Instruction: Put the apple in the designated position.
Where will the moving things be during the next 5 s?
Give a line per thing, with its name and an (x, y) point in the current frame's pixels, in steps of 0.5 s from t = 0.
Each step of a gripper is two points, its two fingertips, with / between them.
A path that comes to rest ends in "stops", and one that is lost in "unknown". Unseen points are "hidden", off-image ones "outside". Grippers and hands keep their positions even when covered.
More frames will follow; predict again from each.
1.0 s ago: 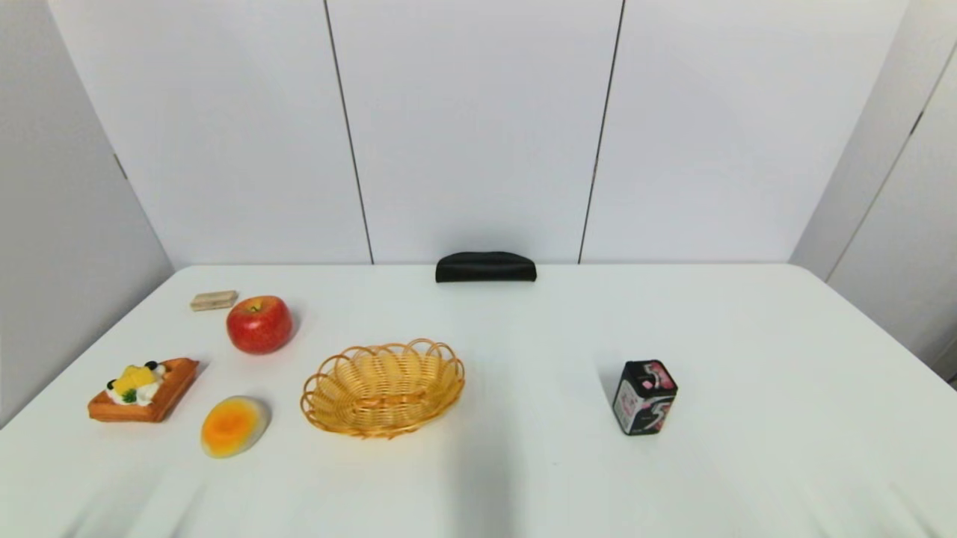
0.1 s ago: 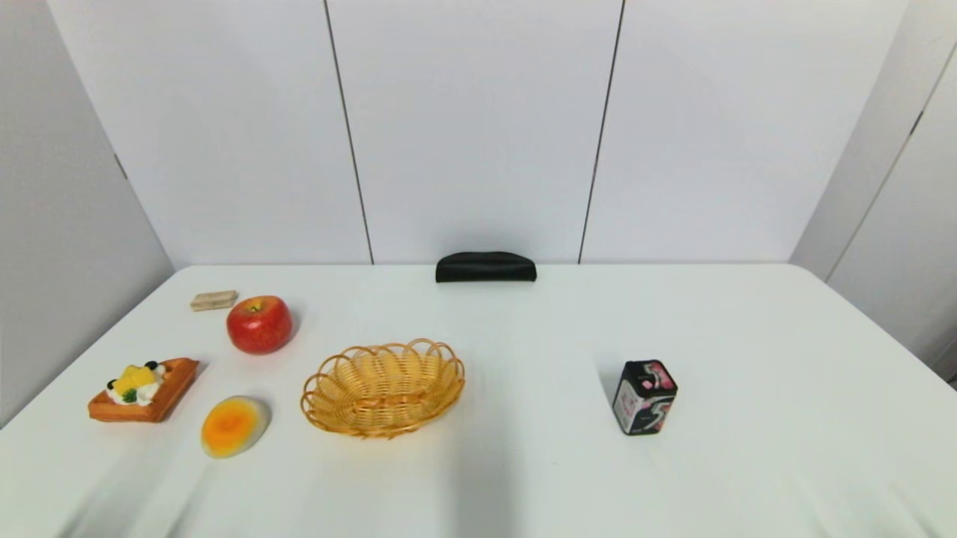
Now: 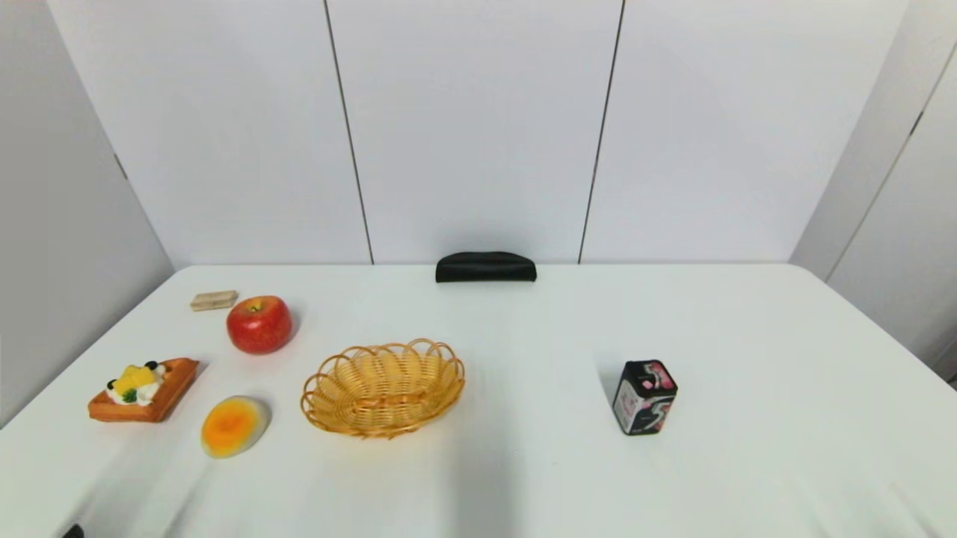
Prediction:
red apple: (259, 324) (259, 324) (259, 324) (260, 324) (272, 324) (285, 295) (392, 260) (508, 290) (610, 379) (675, 435) (686, 456)
robot's left gripper: outside (66, 334)/(172, 330) (217, 275)/(288, 275) (243, 314)/(307, 315) (262, 325)/(309, 326) (273, 297)/(319, 299) (372, 225)/(413, 237) (510, 275)/(554, 310) (609, 359)/(668, 425) (678, 415)/(745, 496) (688, 434)/(751, 510)

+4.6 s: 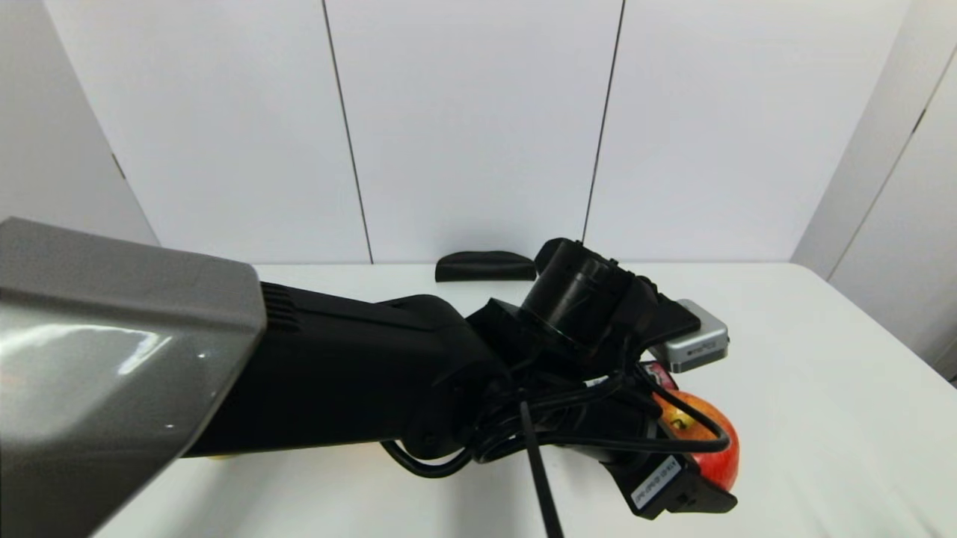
red apple: (686, 445) (686, 459) (686, 472) (686, 482) stops
robot's left gripper: (682, 423)/(748, 504) (689, 436)/(751, 511) (685, 444)/(746, 519) (682, 439)/(756, 532) (685, 419)/(771, 522) (652, 323)/(760, 426) (333, 236)/(405, 304) (9, 363)/(130, 406) outside outside outside

